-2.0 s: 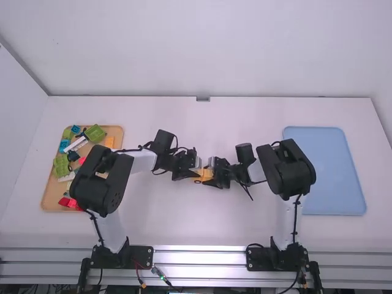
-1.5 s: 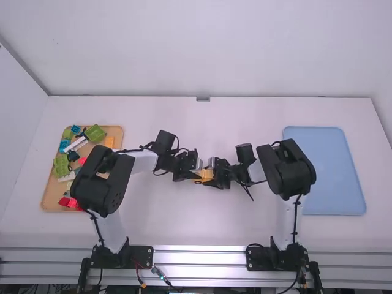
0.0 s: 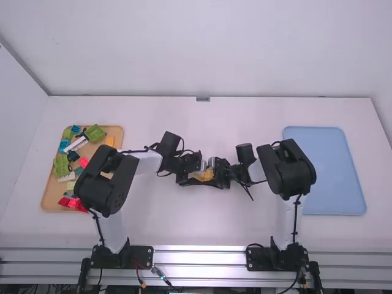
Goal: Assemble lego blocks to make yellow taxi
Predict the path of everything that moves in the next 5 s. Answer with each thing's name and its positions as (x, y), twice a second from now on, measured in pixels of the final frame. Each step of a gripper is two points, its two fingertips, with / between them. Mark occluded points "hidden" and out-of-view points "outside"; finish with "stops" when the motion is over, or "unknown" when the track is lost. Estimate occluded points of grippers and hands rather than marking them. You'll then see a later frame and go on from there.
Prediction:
robot's left gripper: (203, 168)/(202, 183) (200, 163)/(200, 165) (201, 170)/(201, 170) (201, 174)/(201, 174) (204, 174)/(204, 174) (203, 174)/(203, 174) (199, 166)/(199, 166) (180, 130)/(194, 151) (169, 129)/(188, 144) (123, 131)/(148, 134) (97, 128)/(121, 123)
robot's right gripper: (203, 182)/(204, 170) (203, 182)/(204, 170) (203, 182)/(204, 170) (203, 182)/(204, 170) (203, 182)/(204, 170) (203, 182)/(204, 170) (203, 182)/(203, 170) (203, 186)/(205, 165) (217, 181)/(225, 160) (222, 169)/(233, 147) (219, 166)/(229, 143)

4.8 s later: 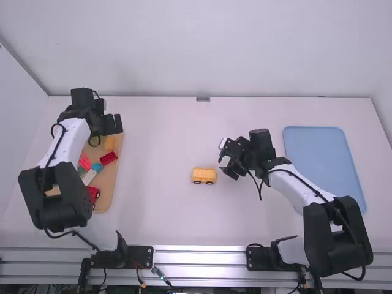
yellow lego roof brick: (109, 143) (109, 143) (109, 143) (109, 143) hidden hidden (155, 151) (169, 165) (173, 172) stops
robot's left gripper: (97, 131)/(122, 126) (97, 129)/(120, 125) (100, 141)/(118, 138) (100, 147)/(113, 145) (105, 146)/(111, 145) (103, 140)/(110, 139) (137, 141)/(143, 145) (167, 165)/(168, 172) (171, 172)/(171, 179) stops
robot's right gripper: (221, 168)/(232, 146) (219, 165)/(230, 143) (221, 164)/(233, 143) (221, 162)/(233, 141) (221, 162)/(233, 141) (221, 162)/(233, 141) (219, 163)/(231, 142) (221, 168)/(231, 146) (219, 171)/(229, 149) (218, 172)/(227, 149) (217, 175)/(224, 152)

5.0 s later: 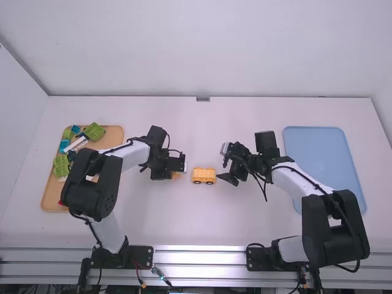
robot's left gripper: (171, 171)/(170, 177) (172, 164)/(170, 186) (172, 163)/(171, 185) (173, 156)/(171, 179) (175, 162)/(173, 185) (175, 158)/(175, 182) (174, 160)/(175, 183) (172, 159)/(172, 181) (172, 160)/(172, 181) (174, 162)/(174, 182) (174, 168)/(174, 177)
robot's right gripper: (217, 175)/(224, 152) (214, 174)/(220, 150) (212, 174)/(217, 150) (213, 183)/(216, 158) (207, 192)/(212, 167) (206, 186)/(208, 163) (201, 185)/(203, 163) (201, 182)/(203, 166) stops

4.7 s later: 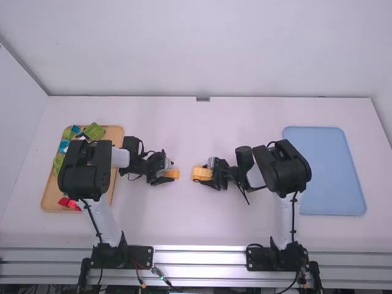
yellow lego roof brick: (171, 174) (171, 172) (172, 171) (177, 170) (184, 167) (188, 164) (193, 164) (200, 164) (202, 167) stops
robot's left gripper: (174, 164)/(174, 180) (174, 168)/(174, 177) (174, 169)/(174, 175) (178, 167)/(178, 173) (186, 166)/(185, 173) (189, 160)/(189, 167) (194, 160)/(194, 167) (203, 162)/(203, 168) (205, 165)/(206, 171) (204, 164)/(205, 171) (204, 168)/(205, 175)

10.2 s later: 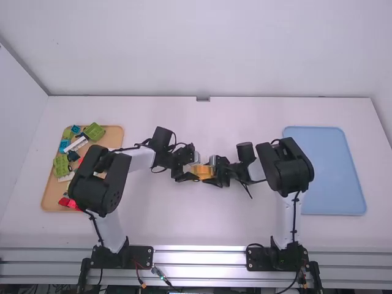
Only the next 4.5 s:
yellow lego car base with wheels: (202, 174) (201, 172) (201, 169) (237, 158) (306, 144) (309, 159) (311, 164) (311, 164) hidden (311, 164)
small yellow lego brick: (197, 171) (196, 170) (196, 168) (232, 157) (303, 142) (309, 154) hidden hidden hidden (310, 157)
yellow lego roof brick: (202, 170) (201, 168) (200, 165) (236, 154) (307, 141) (311, 157) hidden hidden hidden (312, 160)
robot's left gripper: (198, 160)/(198, 178) (176, 144)/(180, 168) (169, 146)/(176, 168) (159, 140)/(175, 156) (147, 136)/(167, 145) (142, 137)/(163, 142) (146, 131)/(168, 136) (157, 121)/(180, 128) (138, 130)/(157, 132) (127, 150)/(139, 151)
robot's right gripper: (203, 180)/(204, 166) (201, 183)/(202, 164) (195, 179)/(196, 167) (228, 154)/(235, 144) (297, 147)/(311, 145) (297, 156)/(319, 157) (294, 153)/(318, 154) (260, 132)/(284, 125) (265, 129)/(285, 126) (271, 147)/(283, 147)

